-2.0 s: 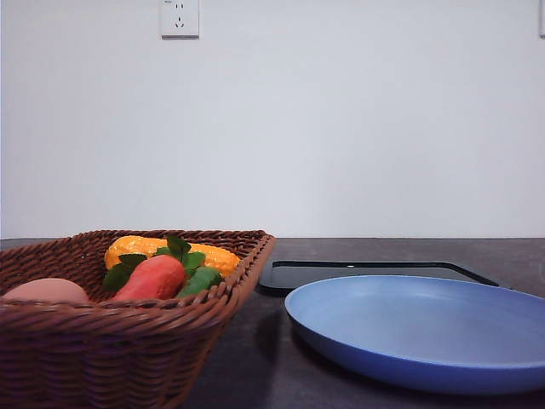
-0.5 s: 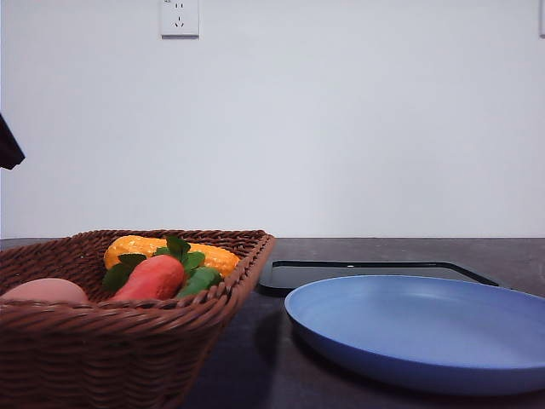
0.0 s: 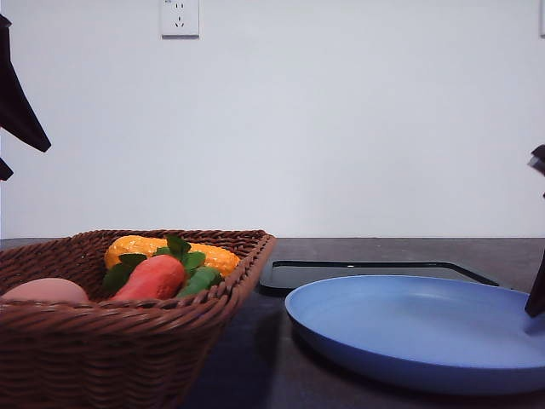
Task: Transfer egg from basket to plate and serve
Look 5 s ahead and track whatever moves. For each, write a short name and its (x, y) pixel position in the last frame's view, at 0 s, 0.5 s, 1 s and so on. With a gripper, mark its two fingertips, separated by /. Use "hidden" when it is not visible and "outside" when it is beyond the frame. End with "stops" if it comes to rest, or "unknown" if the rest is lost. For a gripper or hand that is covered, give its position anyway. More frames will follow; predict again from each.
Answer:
brown egg: (46, 301) (46, 301) (46, 301) (41, 301) (15, 300) (117, 221) (308, 91) (380, 139) (397, 182) (398, 192) (368, 238)
blue plate: (434, 333) (431, 314) (456, 233) (464, 206) (464, 206) (451, 208) (430, 212) (424, 216) (424, 221) (424, 226) (429, 256)
robot's left gripper: (21, 171)/(47, 152) (20, 178)/(57, 149) (43, 179)/(83, 158) (44, 303)/(90, 300) (40, 340)/(62, 341) (130, 213)/(143, 210) (329, 56)/(342, 47) (412, 163)/(431, 158) (414, 195)/(432, 192) (398, 210)/(452, 201) (334, 79)/(379, 57)
robot's right gripper: (526, 308)/(543, 320) (527, 298)/(527, 298) outside outside outside outside (533, 198)/(533, 198) (531, 205)/(531, 205) (530, 204)/(530, 204) (535, 209)/(535, 209) (532, 255)/(532, 255)

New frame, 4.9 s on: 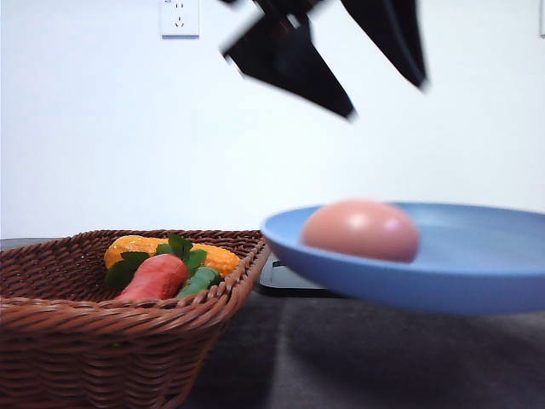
brown egg: (360, 236) (399, 247) (372, 247) (373, 254) (376, 258) stops
blue plate: (434, 257) (405, 253) (381, 251) (380, 258) (381, 263) stops
robot's left gripper: (360, 104)/(408, 82) outside outside outside outside outside (41, 108)/(41, 108) (60, 120)/(60, 120) (61, 119)/(61, 119) outside outside
robot's right gripper: (539, 246)/(539, 246) (485, 249)/(485, 249) (441, 241)/(441, 241) (436, 259)/(445, 266) (444, 253)/(464, 266) (452, 135)/(452, 135) (482, 105)/(482, 105) (512, 116)/(512, 116) (507, 102)/(507, 102) stops

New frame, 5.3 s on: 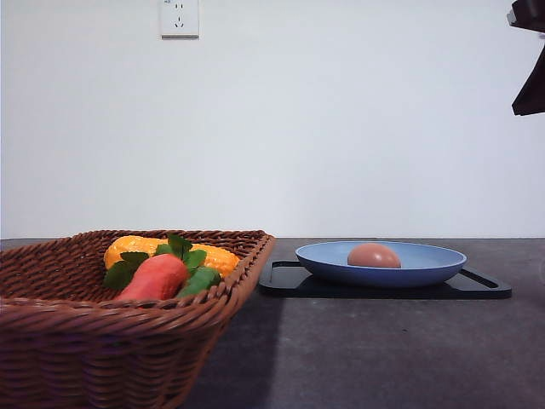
robot's right gripper: (507, 102)/(507, 102) (507, 102)/(507, 102) (507, 102)/(507, 102) outside outside outside outside stops

